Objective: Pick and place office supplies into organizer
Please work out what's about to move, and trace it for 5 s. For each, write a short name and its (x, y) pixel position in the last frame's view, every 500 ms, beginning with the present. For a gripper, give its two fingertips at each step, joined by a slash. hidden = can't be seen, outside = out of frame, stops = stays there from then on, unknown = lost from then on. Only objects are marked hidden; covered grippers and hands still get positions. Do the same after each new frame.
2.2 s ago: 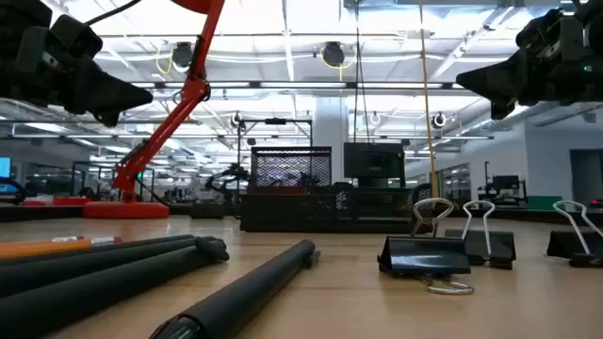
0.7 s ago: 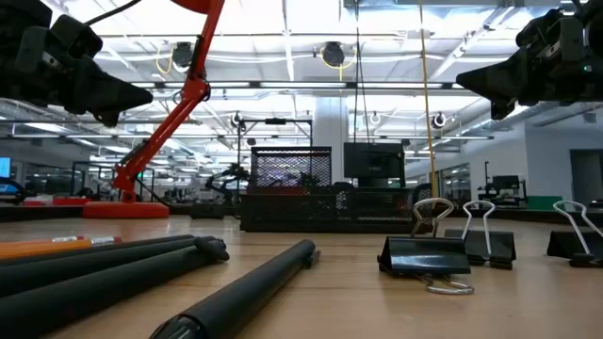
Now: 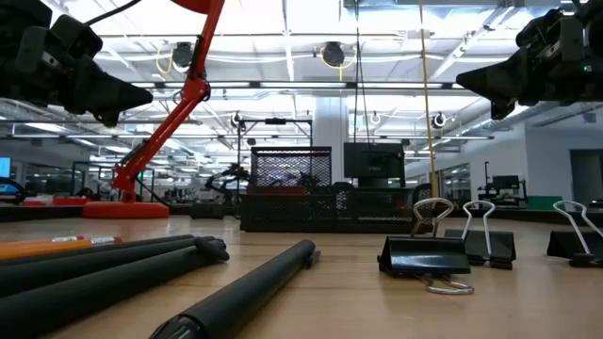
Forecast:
robot's left gripper: (152, 100)/(149, 97) (152, 100)/(149, 97) (152, 100)/(149, 97) (152, 100)/(149, 97) (152, 99)/(150, 96) (154, 90)/(152, 86) (159, 86)/(157, 83) (162, 91)/(161, 90) stops
robot's right gripper: (458, 98)/(458, 98) (458, 98)/(458, 98) (458, 98)/(458, 98) (458, 98)/(458, 98) (458, 97)/(458, 97) (458, 97)/(458, 97) (461, 91)/(461, 92) (459, 36)/(451, 44) (447, 88)/(432, 104) (512, 69)/(464, 104) (584, 145)/(521, 172)

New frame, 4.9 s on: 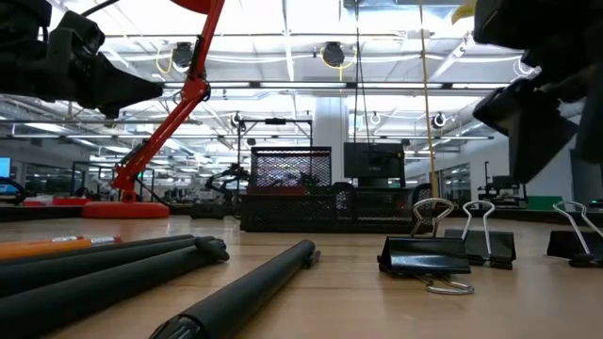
black binder clip: (579, 241) (579, 241) (579, 241) (565, 239) (496, 166) (374, 76) (307, 100) (289, 170) (296, 206) (297, 212) (298, 214)
robot's right gripper: (585, 145)/(522, 171) (600, 170)/(531, 194) outside/(542, 235) (569, 225)/(559, 226) (526, 160)/(524, 160) (345, 46)/(345, 46) (298, 106)/(298, 106) (289, 163)/(289, 163) (294, 184)/(294, 184) (297, 189)/(297, 187) (320, 97)/(317, 98)

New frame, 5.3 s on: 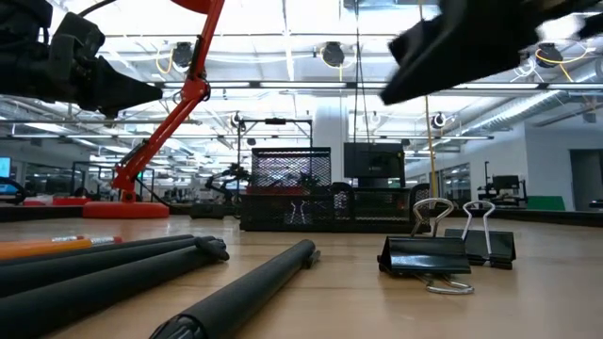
black binder clip: (480, 242) (482, 243) (485, 244) (485, 244) (485, 244) (485, 244) (485, 244) (486, 244) (449, 199) (356, 88) (305, 113)
robot's right gripper: (399, 87)/(389, 92) (470, 200)/(460, 205) (483, 194)/(470, 201) (490, 144)/(474, 155) (489, 108)/(476, 137) (484, 150)/(472, 182) (482, 166)/(470, 196) (498, 214)/(485, 237) (468, 187)/(467, 188) (363, 73)/(363, 73) (314, 113)/(314, 113)

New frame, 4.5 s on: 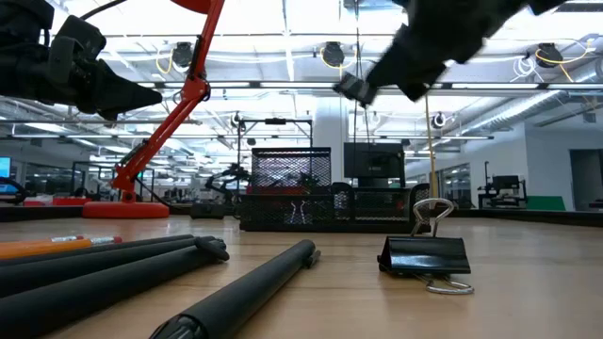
black binder clip: (356, 88) (305, 113) (288, 183) (291, 200) (293, 211) stops
robot's right gripper: (363, 73)/(363, 73) (314, 113)/(314, 113) (296, 179)/(296, 179) (297, 186)/(297, 186) (294, 181)/(295, 180) (312, 44)/(310, 49) (472, 52)/(432, 70) (421, 136)/(382, 139) (423, 112)/(379, 122) (428, 148)/(391, 151) (431, 240)/(397, 227)

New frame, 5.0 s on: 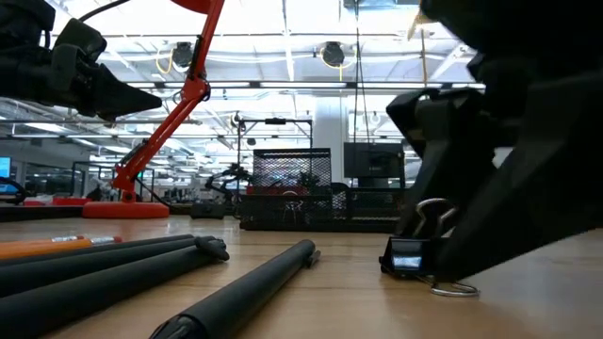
black binder clip: (430, 254) (417, 252) (366, 191) (314, 129) (283, 115) (281, 172) (279, 192) (269, 210) (262, 217) stops
robot's left gripper: (162, 104)/(161, 103) (162, 105)/(161, 103) (162, 106)/(161, 105) (162, 106)/(161, 105) (162, 107)/(161, 106) (161, 108)/(160, 107) (161, 109)/(160, 109) (161, 109)/(160, 109) (161, 109)/(160, 109) (160, 116)/(158, 116) (160, 116)/(159, 115)
robot's right gripper: (431, 240)/(397, 227) (411, 200)/(382, 196) (397, 194)/(395, 194) (293, 37)/(293, 37) (274, 112)/(274, 113) (275, 161)/(275, 161) (277, 185)/(277, 185) (274, 186)/(280, 184) (265, 159)/(272, 158) outside outside/(547, 65)

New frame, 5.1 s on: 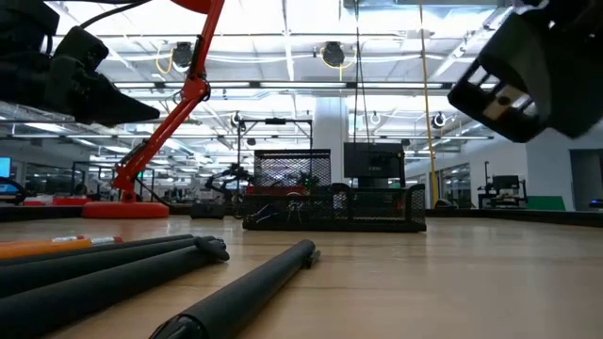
yellow sticky note pad: hidden hidden hidden hidden hidden (456, 188) (370, 133) (295, 123) (293, 152) (294, 176) (297, 195)
robot's right gripper: outside/(563, 86) outside/(591, 121) outside outside outside (550, 201)/(510, 200) (342, 110)/(338, 112) (289, 122)/(291, 122) (289, 152)/(291, 152) (295, 178)/(297, 177) (297, 197)/(299, 195)

